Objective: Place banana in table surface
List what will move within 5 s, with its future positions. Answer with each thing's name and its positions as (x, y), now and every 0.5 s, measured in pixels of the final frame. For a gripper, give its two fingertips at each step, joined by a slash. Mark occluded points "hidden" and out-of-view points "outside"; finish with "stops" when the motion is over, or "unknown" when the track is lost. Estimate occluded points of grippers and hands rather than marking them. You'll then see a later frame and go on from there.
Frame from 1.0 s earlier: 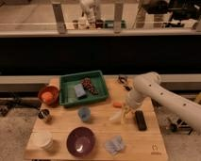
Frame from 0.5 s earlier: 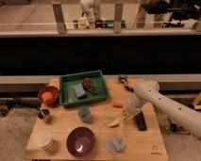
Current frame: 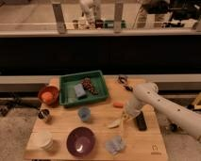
robot's right gripper: (128, 122)/(118, 113) (129, 125)/(113, 112) (129, 126)/(112, 114) stops

